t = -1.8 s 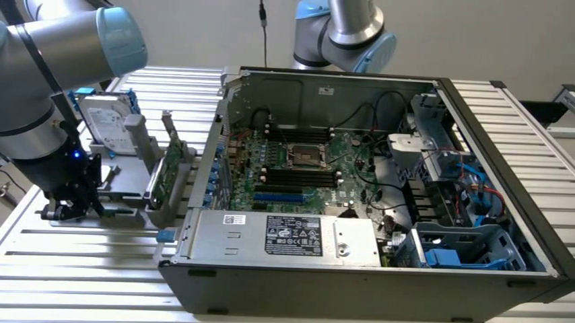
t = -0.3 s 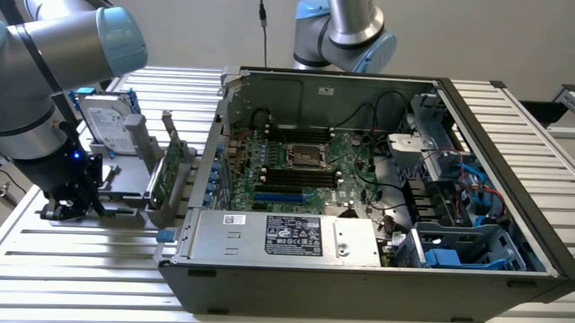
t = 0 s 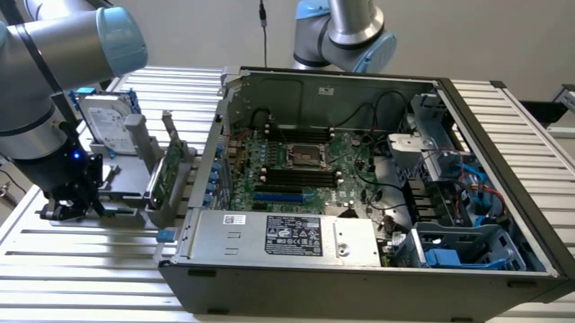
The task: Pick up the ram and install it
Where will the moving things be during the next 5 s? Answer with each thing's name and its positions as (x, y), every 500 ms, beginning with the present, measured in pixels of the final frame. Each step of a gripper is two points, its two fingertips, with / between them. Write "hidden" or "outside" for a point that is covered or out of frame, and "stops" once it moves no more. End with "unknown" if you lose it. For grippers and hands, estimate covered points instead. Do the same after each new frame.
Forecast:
green RAM stick: (93, 214) (93, 214) (92, 212) (91, 210) (88, 206) (84, 200) (79, 192) (76, 185) (80, 175) (85, 166) (93, 159)
gripper: (95, 213)/(94, 214) (95, 213)/(94, 214) (94, 212)/(93, 213) (93, 209)/(92, 211) (90, 206)/(89, 207) (86, 200)/(85, 201) (80, 191)/(79, 193) (77, 183)/(75, 184) (80, 173)/(79, 174) (85, 162)/(84, 164) (92, 157)/(91, 159)

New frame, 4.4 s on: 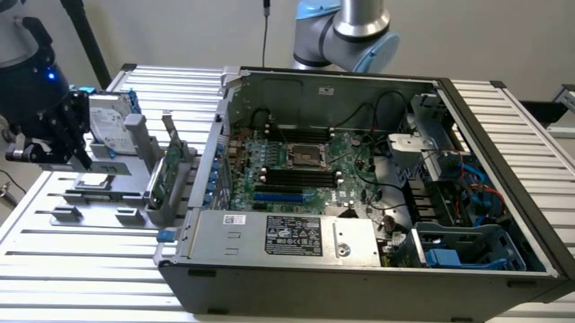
green RAM stick: (84, 167) (91, 161) (99, 154) (106, 148) (114, 142) (128, 138) (144, 135) (161, 133) (182, 131) (204, 130) (225, 129)
gripper: (84, 164)/(82, 166) (90, 158)/(89, 160) (98, 153)/(97, 155) (105, 146)/(104, 148) (115, 140)/(114, 142) (127, 136)/(127, 138) (144, 133)/(144, 135) (162, 130)/(161, 132) (192, 127)/(191, 129) (208, 127)/(208, 128) (230, 126)/(230, 128)

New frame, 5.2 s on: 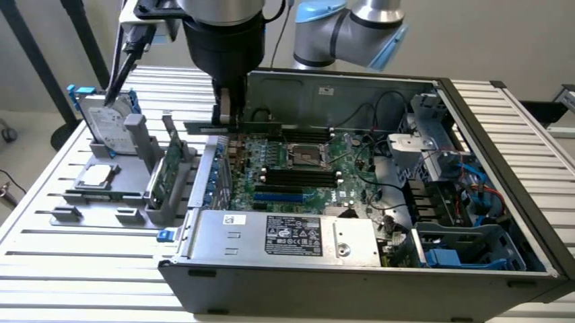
green RAM stick: (234, 128) (250, 129) (266, 131) (280, 130) (285, 128) (288, 125) (291, 122) (293, 120) (295, 118) (298, 117) (301, 119)
gripper: (237, 126)/(237, 128) (253, 127)/(253, 129) (269, 129)/(269, 131) (282, 129)/(282, 131) (287, 126)/(287, 128) (289, 123)/(289, 125) (291, 121)/(291, 122) (293, 118)/(293, 120) (295, 116)/(295, 117) (299, 116)/(299, 117) (303, 119)/(303, 120)

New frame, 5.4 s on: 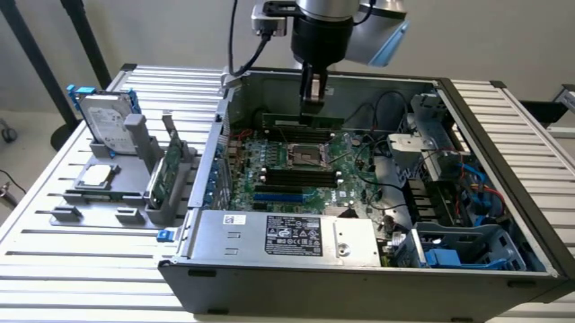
green RAM stick: (303, 121) (306, 124) (307, 126) (307, 127) (307, 127) (307, 129) (306, 132) (305, 136) (305, 142) (305, 148) (305, 153)
gripper: (303, 121)/(303, 122) (307, 123)/(307, 125) (307, 126)/(307, 127) (307, 126)/(307, 127) (307, 126)/(307, 127) (307, 127)/(307, 128) (306, 131)/(306, 132) (305, 135)/(305, 136) (305, 140)/(305, 141) (305, 146)/(305, 148) (304, 152)/(304, 153)

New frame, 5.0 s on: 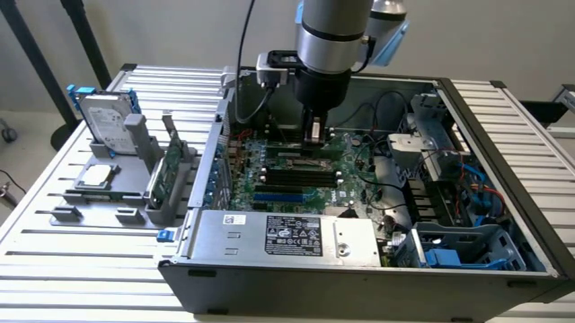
green RAM stick: (305, 153) (304, 158) (303, 162) (303, 166) stops
gripper: (304, 152)/(304, 153) (304, 156)/(304, 157) (303, 160)/(303, 161) (303, 163)/(303, 165) stops

